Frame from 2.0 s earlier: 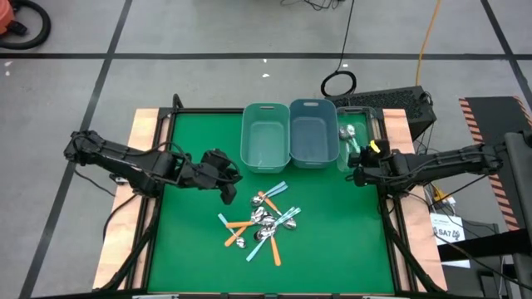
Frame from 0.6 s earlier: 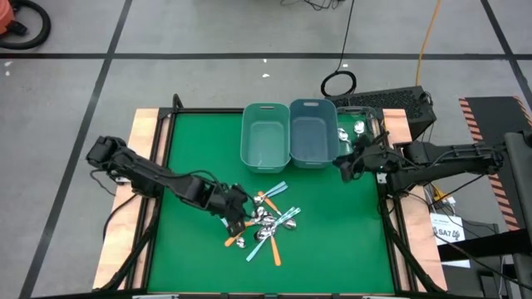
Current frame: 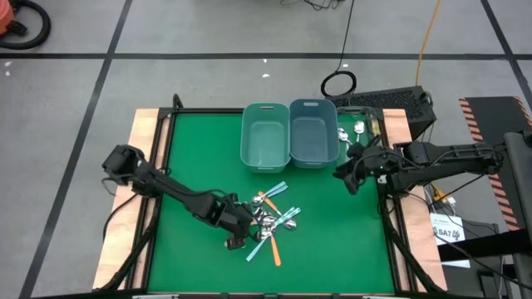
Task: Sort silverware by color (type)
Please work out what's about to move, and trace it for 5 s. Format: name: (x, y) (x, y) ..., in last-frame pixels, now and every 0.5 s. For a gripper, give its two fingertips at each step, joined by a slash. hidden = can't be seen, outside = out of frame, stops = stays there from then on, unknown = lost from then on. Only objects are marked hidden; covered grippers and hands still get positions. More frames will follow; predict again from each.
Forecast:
orange-handled spoon: (250, 223) (250, 223) (250, 223) (251, 222) (248, 222) (256, 217) (274, 198) (283, 159) (276, 130) (270, 132) (266, 140)
robot's left gripper: (243, 218)/(245, 231) (252, 217)/(254, 229) (252, 216)/(254, 228) (253, 219)/(253, 225) (247, 222)/(247, 225) (253, 216)/(253, 218) (273, 202)/(274, 204) (287, 157)/(289, 159) (278, 124)/(281, 125) (269, 133)/(271, 134) (266, 140)/(268, 141)
robot's right gripper: (333, 174)/(335, 169) (334, 181)/(335, 175) (333, 180)/(335, 175) (330, 174)/(332, 170) (327, 169)/(329, 166) (324, 165)/(326, 162) (333, 162)/(334, 158) (344, 158)/(344, 155) (344, 160)/(345, 156) (344, 156)/(345, 153) (344, 152)/(346, 149)

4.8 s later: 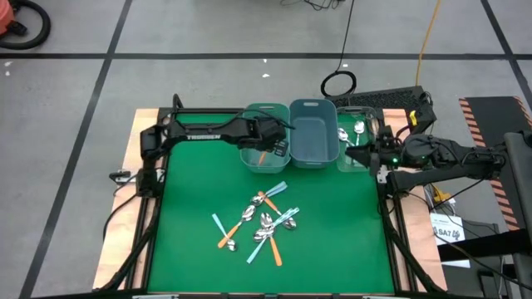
orange-handled spoon: (269, 140) (264, 140) (262, 143) (261, 147) stops
robot's left gripper: (269, 141)/(271, 142) (263, 136)/(265, 137) (264, 141)/(266, 142) (261, 141)/(267, 143) (271, 126)/(278, 129) (281, 153)/(286, 160) (271, 205)/(277, 212) (252, 232)/(258, 239) (237, 226)/(247, 235) (237, 224)/(244, 233) (233, 224)/(240, 232)
robot's right gripper: (345, 152)/(346, 149) (343, 152)/(345, 149) (343, 153)/(345, 149) (346, 158)/(347, 153) (348, 157)/(350, 151) (344, 165)/(346, 163) (325, 168)/(327, 166) (327, 187)/(330, 184) (331, 197)/(333, 193) (335, 206)/(337, 202) (332, 214)/(334, 210)

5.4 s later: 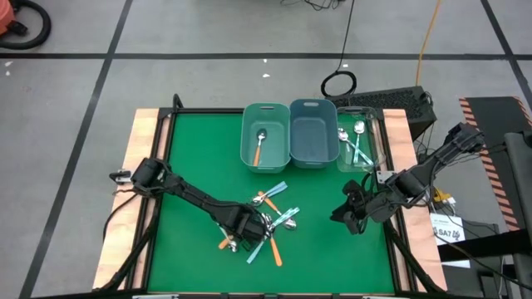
orange-handled spoon: (238, 228) (250, 219) (264, 208) (274, 187) (280, 160) (277, 151) (274, 141) (272, 142) (272, 146) stops
blue-handled spoon: (226, 233) (231, 227) (230, 219) stops
robot's left gripper: (237, 229)/(240, 233) (247, 218)/(249, 220) (267, 212)/(269, 214) (280, 191)/(282, 193) (282, 158)/(285, 160) (274, 127)/(277, 128) (271, 135)/(273, 136) (269, 140)/(272, 141) (267, 148)/(272, 149) (265, 135)/(274, 139) (263, 142)/(269, 151)
robot's right gripper: (330, 218)/(332, 214) (329, 219)/(331, 215) (329, 218)/(331, 214) (328, 217)/(330, 213) (327, 215)/(329, 209) (337, 197)/(337, 190) (345, 187)/(345, 180) (345, 180)/(346, 173) (341, 172)/(343, 166) (335, 173)/(337, 168) (322, 173)/(325, 168)

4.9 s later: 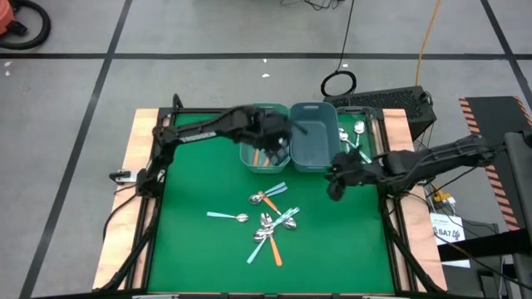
blue-handled spoon: (228, 216) (228, 216) (228, 216) (228, 216) (228, 216) (228, 216) (228, 216) (228, 216) (228, 217) (231, 216) (240, 212)
robot's left gripper: (267, 137)/(275, 146) (263, 167)/(267, 178) (263, 180)/(265, 191) (244, 210)/(246, 216) (237, 212)/(239, 218) (228, 220)/(228, 229) (228, 212)/(227, 224) (230, 212)/(229, 222) (231, 215)/(231, 220) (235, 215)/(235, 215) (249, 212)/(249, 212)
robot's right gripper: (323, 175)/(326, 170) (319, 168)/(322, 162) (319, 174)/(322, 169) (313, 193)/(315, 189) (297, 205)/(300, 200) (292, 208)/(295, 202) (294, 213)/(297, 208) (296, 214)/(298, 208) (296, 214)/(298, 208) (295, 214)/(298, 208) (298, 206)/(301, 200)

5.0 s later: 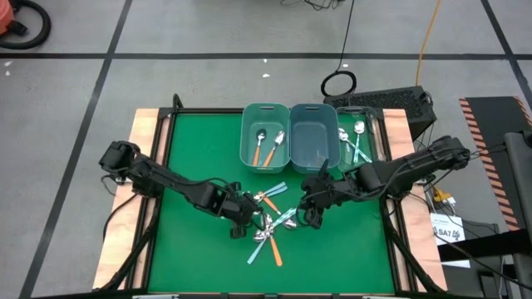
blue-handled spoon: (240, 212) (268, 194) (283, 145) (288, 129) (291, 125) (293, 128) (300, 125) (310, 117) (318, 110) (320, 120) (321, 129)
robot's left gripper: (249, 212)/(249, 212) (275, 188)/(275, 188) (285, 137)/(286, 138) (290, 116)/(291, 116) (292, 117)/(293, 117) (295, 122)/(296, 123) (295, 123)/(297, 125) (277, 131)/(280, 134) (268, 128)/(272, 132) (260, 127)/(264, 130) (258, 128)/(262, 131)
robot's right gripper: (298, 206)/(301, 200) (314, 183)/(316, 176) (309, 173)/(311, 165) (298, 154)/(301, 147) (288, 153)/(293, 144) (283, 150)/(287, 143) (285, 145)/(286, 144) (304, 136)/(305, 135) (317, 126)/(318, 126) (320, 136)/(321, 136) (319, 141)/(321, 141)

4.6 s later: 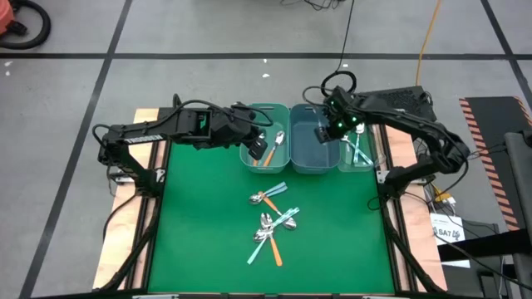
blue-handled spoon: (321, 124) (321, 132) (321, 134) (309, 148) stops
robot's left gripper: (259, 128)/(263, 131) (258, 128)/(262, 131) (258, 130)/(262, 133) (251, 144)/(255, 148) (251, 164)/(254, 168) (252, 197)/(255, 202) (256, 233)/(259, 237) (249, 246)/(259, 254) (252, 249)/(263, 258) (253, 249)/(264, 257) (259, 246)/(261, 248)
robot's right gripper: (320, 139)/(321, 139) (319, 142)/(321, 142) (319, 143)/(321, 142) (318, 139)/(322, 137) (317, 142)/(320, 140) (313, 168)/(316, 165) (321, 191)/(324, 187) (333, 216)/(334, 211) (337, 221)/(337, 216) stops

